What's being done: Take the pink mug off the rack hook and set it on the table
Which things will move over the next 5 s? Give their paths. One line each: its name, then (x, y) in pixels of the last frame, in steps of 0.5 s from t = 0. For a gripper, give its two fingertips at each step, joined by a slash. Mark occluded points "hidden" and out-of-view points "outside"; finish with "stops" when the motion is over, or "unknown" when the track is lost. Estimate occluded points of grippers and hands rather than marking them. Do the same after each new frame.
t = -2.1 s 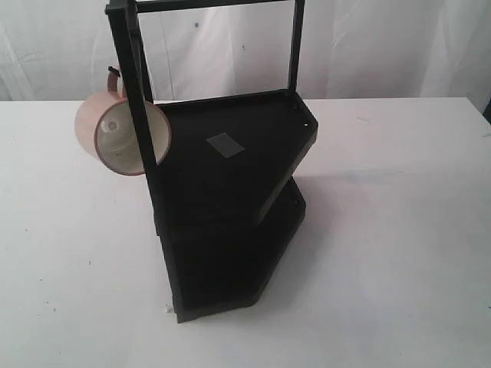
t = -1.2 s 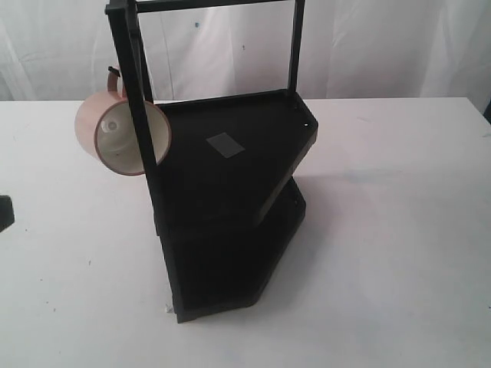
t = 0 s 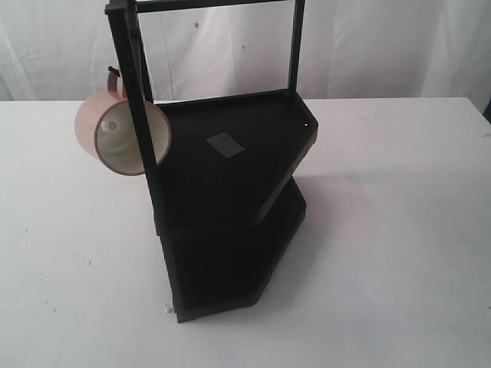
robot's left gripper: outside outside/(9, 191) (18, 147)/(82, 171) (58, 134)/(121, 161) (65, 120)/(130, 145) (49, 111)/(116, 134) (12, 105)/(86, 122) (34, 122)/(103, 140) (62, 120)/(128, 138) (55, 115)/(123, 127) (44, 113)/(113, 120)

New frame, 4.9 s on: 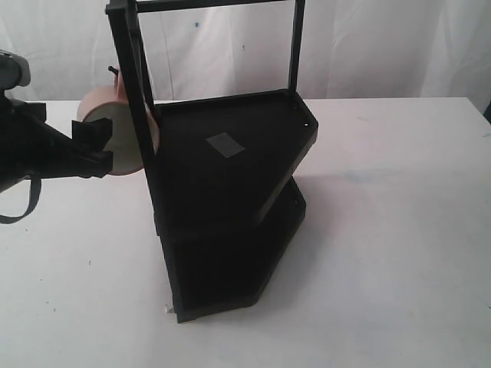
pink mug: (118, 128) (117, 127) (116, 126) (116, 125) (115, 123) (115, 122) (115, 120) (116, 119) (116, 118) (116, 119) (110, 114)
robot's left gripper: (44, 111)/(112, 119) (37, 96)/(108, 107) (48, 97)/(117, 109) (42, 88)/(113, 100) (52, 85)/(122, 97) (58, 86)/(126, 100) (57, 88)/(125, 102) (74, 86)/(127, 99) (98, 91)/(117, 96) (96, 90)/(115, 96) (85, 81)/(104, 87)

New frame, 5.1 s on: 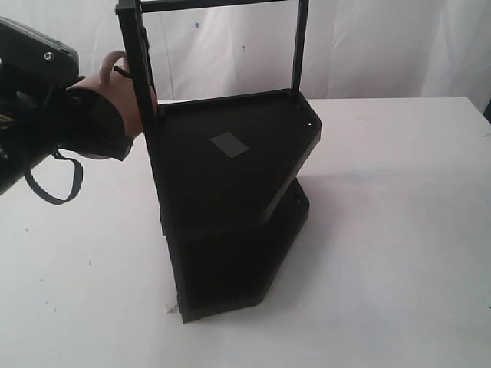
pink mug: (108, 113) (91, 105) (72, 114) (75, 153) (72, 179) (58, 176) (71, 190) (84, 204) (63, 209) (77, 212) (83, 245)
robot's left gripper: (84, 79)/(103, 86) (64, 64)/(84, 70) (39, 82)/(59, 88) (43, 127)/(62, 133) (45, 155)/(63, 161) (32, 150)/(49, 157) (46, 152)/(62, 159) (76, 191)/(91, 195) (34, 186)/(51, 191) (56, 190)/(72, 194) (78, 231)/(93, 235)

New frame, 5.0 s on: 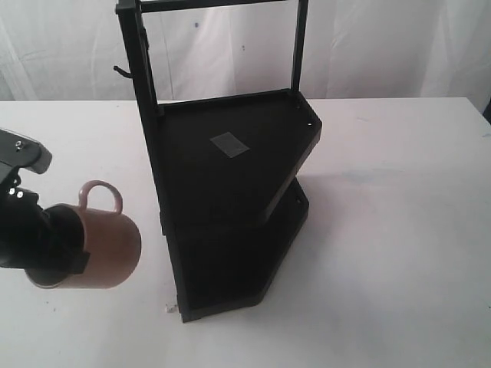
pink mug: (83, 245) (42, 254) (43, 246) (70, 232) (102, 219) (111, 222) (114, 231) stops
robot's left gripper: (78, 231)/(93, 235) outside/(7, 264) (23, 222)/(39, 226) (53, 225)/(68, 228) (88, 218)/(101, 221) (98, 223)/(111, 226) (99, 227)/(116, 231) (51, 179)/(85, 187) outside outside outside

